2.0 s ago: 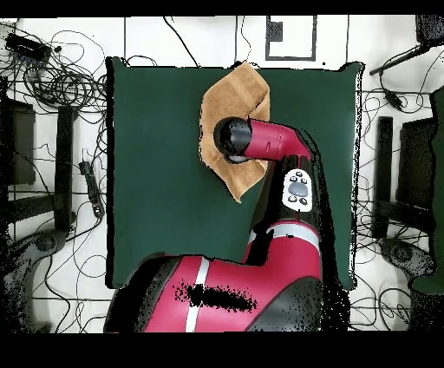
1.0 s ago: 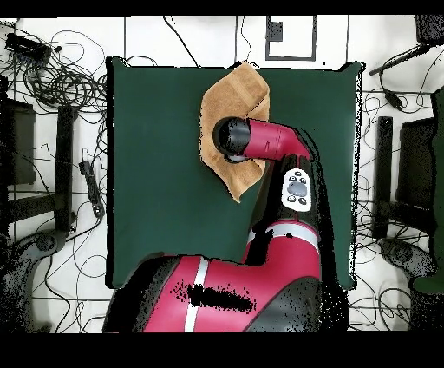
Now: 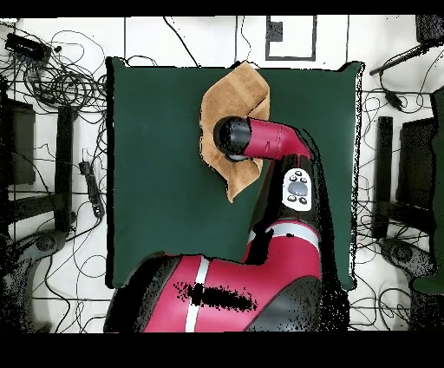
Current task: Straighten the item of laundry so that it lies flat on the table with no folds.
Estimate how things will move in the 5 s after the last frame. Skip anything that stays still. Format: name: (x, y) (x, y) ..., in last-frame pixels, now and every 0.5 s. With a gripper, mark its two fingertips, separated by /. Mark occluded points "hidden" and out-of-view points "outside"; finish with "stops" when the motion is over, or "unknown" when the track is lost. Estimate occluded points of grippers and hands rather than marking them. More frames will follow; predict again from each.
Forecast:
tan towel: (234, 128) (234, 128) (235, 128) (238, 123) (243, 116) (251, 107) (257, 99) stops
gripper: (242, 139)/(243, 139) (242, 139)/(243, 139) (243, 138)/(244, 138) (246, 134)/(247, 134) (254, 123)/(255, 123) (263, 111)/(264, 111) (269, 101)/(270, 101) (272, 97)/(272, 97) stops

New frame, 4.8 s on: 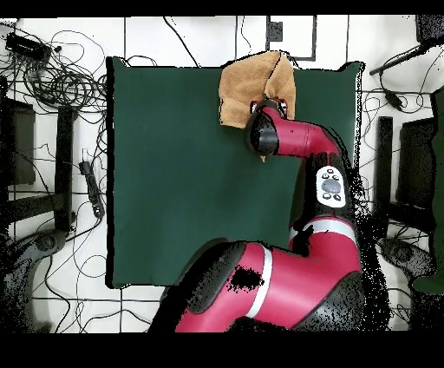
tan towel: (259, 97) (259, 97) (258, 98) (258, 100) (256, 103) (255, 105) (254, 109) (253, 115) (253, 119) (252, 128) (251, 136)
gripper: (271, 97)/(272, 97) (271, 97)/(272, 97) (271, 97)/(272, 97) (271, 98)/(271, 98) (269, 104)/(270, 104) (269, 107)/(270, 107) (268, 114)/(268, 114) (266, 126)/(267, 126) (266, 127)/(267, 127) (264, 138)/(265, 138) (262, 147)/(263, 147)

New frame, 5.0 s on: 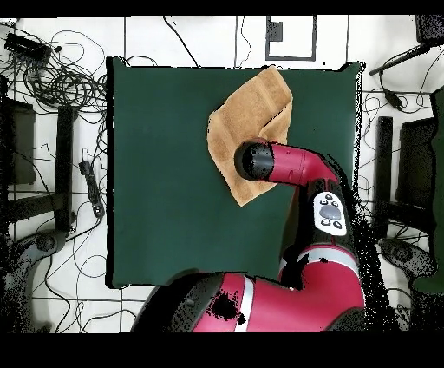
tan towel: (251, 136) (251, 136) (252, 137) (256, 138) (261, 138) (262, 138) (261, 138) stops
gripper: (262, 147)/(263, 147) (262, 147)/(263, 147) (263, 148)/(264, 148) (274, 150)/(275, 150) (279, 149)/(280, 149) (279, 149)/(280, 149) (278, 149)/(279, 149) (274, 150)/(275, 150) stops

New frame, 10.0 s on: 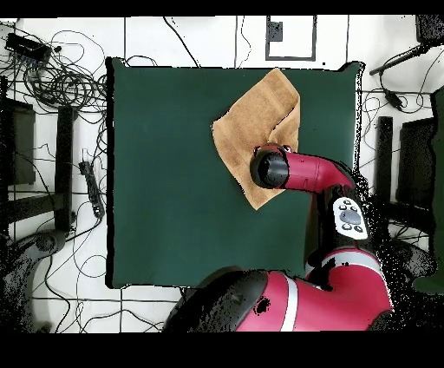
gripper: (273, 149)/(274, 149) (273, 149)/(274, 149) (273, 149)/(274, 149) (271, 148)/(284, 148) (271, 148)/(283, 148) (271, 148)/(284, 148) (272, 147)/(285, 147) stops

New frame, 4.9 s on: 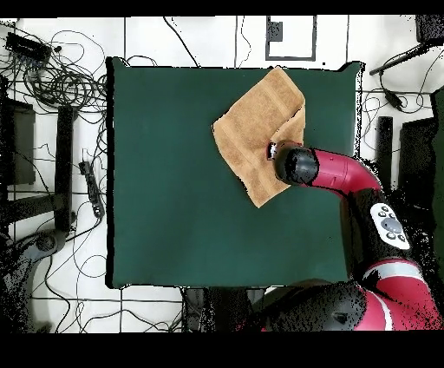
gripper: (274, 146)/(287, 146) (275, 147)/(288, 148) (275, 147)/(288, 148) (276, 148)/(289, 148) (283, 149)/(296, 149) (284, 148)/(298, 148) (283, 149)/(297, 149) (277, 154)/(291, 154) stops

